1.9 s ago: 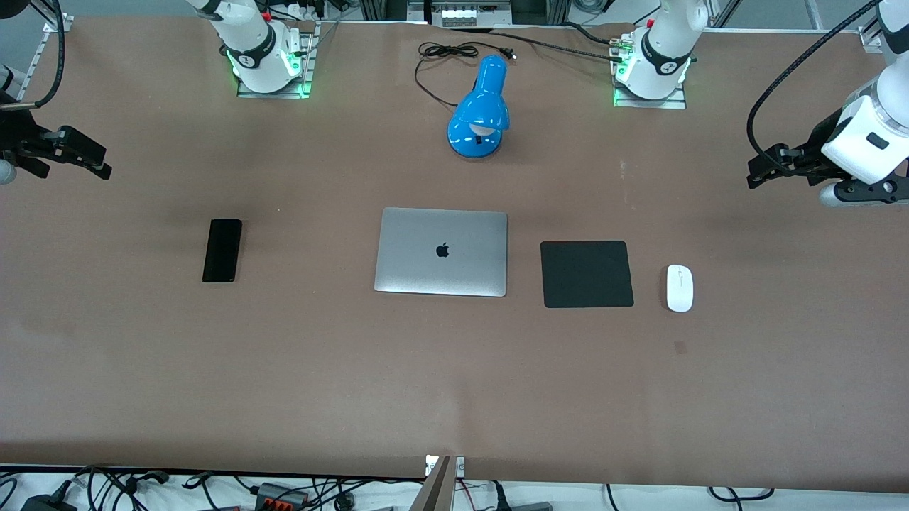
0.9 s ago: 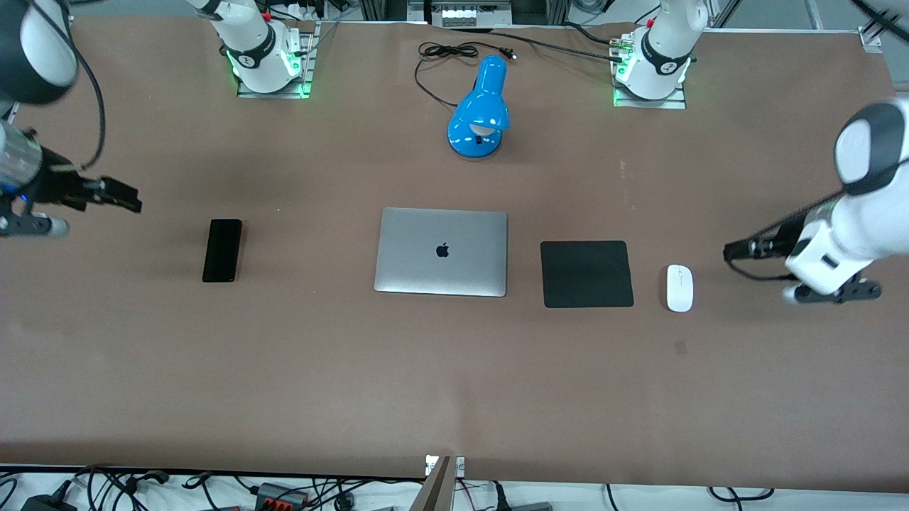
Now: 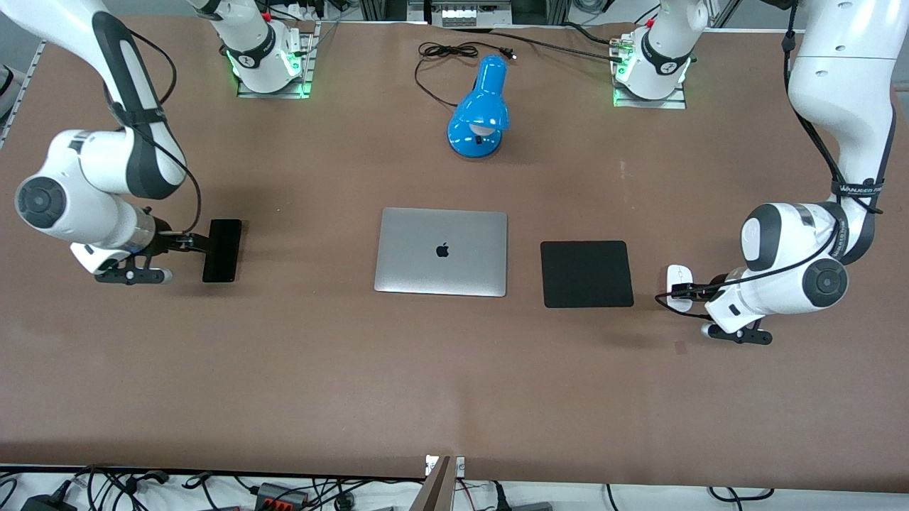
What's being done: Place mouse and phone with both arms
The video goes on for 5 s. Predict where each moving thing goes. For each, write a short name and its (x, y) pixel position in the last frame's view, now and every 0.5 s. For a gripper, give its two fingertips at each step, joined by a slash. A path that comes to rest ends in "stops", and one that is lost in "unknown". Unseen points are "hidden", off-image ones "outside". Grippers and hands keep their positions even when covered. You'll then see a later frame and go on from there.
black smartphone: (223, 250) (223, 250) (223, 250) (223, 250) (223, 250) (223, 250) (233, 251) (252, 252) (270, 253) (300, 252) (339, 248)
white computer mouse: (679, 288) (679, 288) (679, 288) (664, 286) (634, 283) (603, 279) (588, 277) stops
robot's left gripper: (675, 293)/(711, 298) (666, 289)/(701, 295) (663, 288)/(695, 293) (665, 289)/(689, 293) (605, 269)/(629, 276) (574, 274)/(597, 280) (585, 274)/(622, 282) (697, 266)/(744, 268) (774, 220)/(829, 216) (747, 192)/(798, 190) (747, 184)/(800, 182)
robot's right gripper: (167, 249)/(206, 250) (189, 252)/(225, 253) (196, 250)/(231, 251) (200, 248)/(235, 250) (203, 247)/(237, 249) (206, 246)/(240, 249) (208, 246)/(239, 248) (210, 245)/(239, 247) (237, 252)/(267, 251) (301, 243)/(332, 246) (328, 243)/(357, 248)

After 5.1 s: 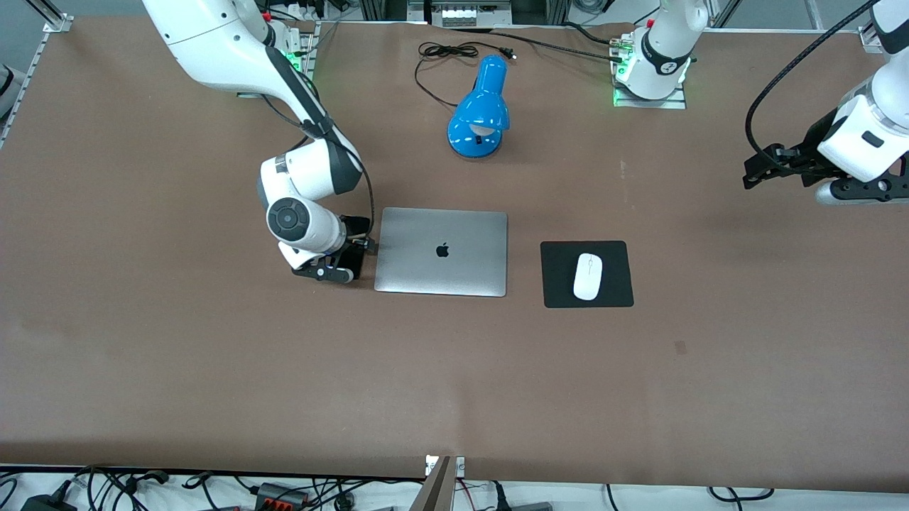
robot's right gripper: (334, 242)/(363, 246) (331, 243)/(360, 245) (323, 246)/(359, 248) (264, 243)/(308, 247) (210, 248)/(259, 253) (85, 246)/(140, 251) (35, 235)/(94, 236) (51, 209)/(108, 210) (59, 187)/(114, 188) (56, 185)/(111, 186) (52, 183)/(109, 184)

